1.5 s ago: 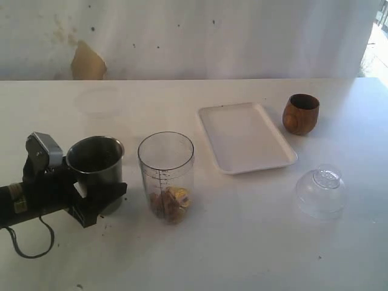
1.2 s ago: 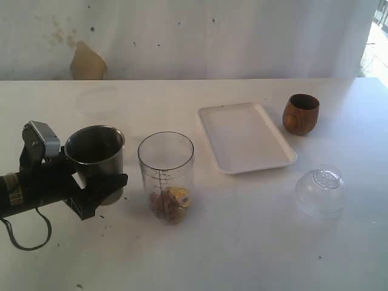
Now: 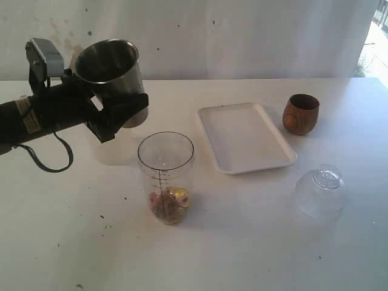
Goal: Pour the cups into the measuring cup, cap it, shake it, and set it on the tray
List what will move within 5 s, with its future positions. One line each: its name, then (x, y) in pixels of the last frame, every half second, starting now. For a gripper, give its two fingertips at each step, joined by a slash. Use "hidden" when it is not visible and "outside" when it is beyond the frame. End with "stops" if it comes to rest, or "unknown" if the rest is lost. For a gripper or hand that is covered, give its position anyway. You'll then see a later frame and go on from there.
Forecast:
stainless steel cup: (113, 83) (126, 86) (139, 89) (152, 89) (154, 91) (151, 88) (144, 85) (146, 85) (148, 86) (150, 91) (151, 94)
robot's left gripper: (128, 77)/(149, 100) (141, 74)/(164, 95) (144, 92)/(165, 113) (159, 77)/(179, 104) (163, 85)/(179, 117) (156, 77)/(173, 109) (150, 77)/(167, 110) (156, 71)/(169, 109) (157, 69)/(169, 109) stops

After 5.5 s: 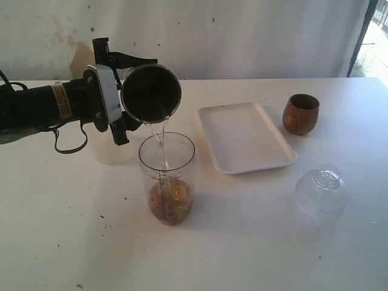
stainless steel cup: (151, 94) (152, 96) (149, 89) (141, 64) (145, 54) (155, 88) (168, 93) (150, 76) (135, 61) (155, 85) (153, 102)
translucent plastic cup: (105, 126) (105, 126) (105, 126) (105, 126) (105, 126) (105, 126) (102, 124) (94, 119) (85, 114) stops
robot's left gripper: (159, 63)/(165, 105) (161, 62)/(164, 103) (160, 60)/(165, 102) (150, 59)/(171, 89) (156, 49)/(179, 62) (160, 85)/(181, 98) (173, 89)/(193, 105) (157, 83)/(179, 98) (140, 57)/(164, 70) (161, 81)/(182, 97) (158, 98)/(180, 112)

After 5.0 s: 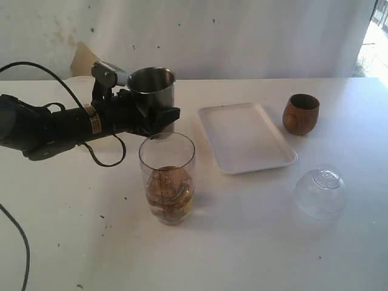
stainless steel cup: (153, 102) (163, 110) (161, 118) (162, 118) (162, 117) stops
clear measuring cup: (168, 178) (175, 183) stops
robot's left gripper: (158, 98)/(180, 112) (167, 106)/(189, 122) (160, 114)/(183, 127) (163, 113)/(185, 124) (163, 111)/(185, 123) (162, 110)/(185, 121) (159, 105)/(189, 119) (159, 103)/(189, 118) (157, 104)/(190, 120) (159, 88)/(192, 104) (160, 80)/(193, 97)

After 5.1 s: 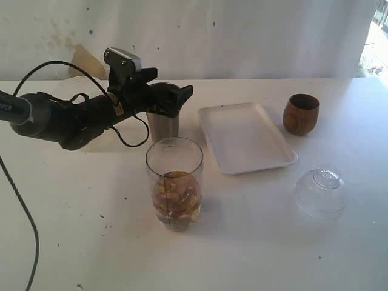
translucent plastic cup: (85, 114) (85, 114) (85, 114) (85, 114) (85, 114) (85, 114) (85, 114) (89, 114) (95, 138) (107, 154) (113, 159)
robot's left gripper: (159, 75)/(193, 92) (157, 45)/(194, 64) (90, 33)/(138, 49) (35, 62)/(87, 87) (52, 59)/(88, 69) (33, 62)/(53, 60) (57, 103)/(82, 97) (69, 103)/(72, 102) (70, 118)/(72, 118) (97, 132)/(100, 132) (91, 135)/(99, 135)

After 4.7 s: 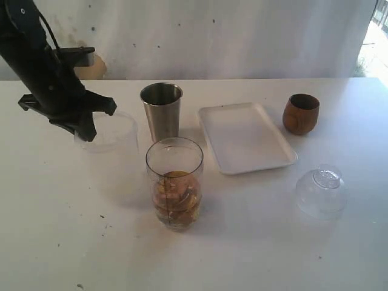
robot's left gripper: (93, 136)/(96, 136) (81, 133)/(109, 136) (77, 98)/(82, 98) (30, 8)/(30, 8) outside outside outside outside outside outside outside

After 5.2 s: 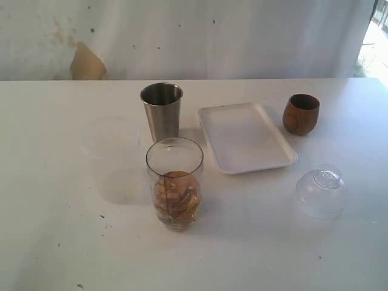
clear domed lid: (321, 192) (321, 192) (321, 192) (321, 192) (321, 192) (321, 192) (321, 192) (322, 192) (326, 192) (319, 177) (296, 144)
robot's right gripper: outside outside outside outside (349, 173)/outside (317, 176)/(356, 170) (315, 173)/(352, 167) (314, 179)/(348, 173) (316, 183)/(343, 179) (320, 171)/(348, 166) (269, 118)/(299, 112)

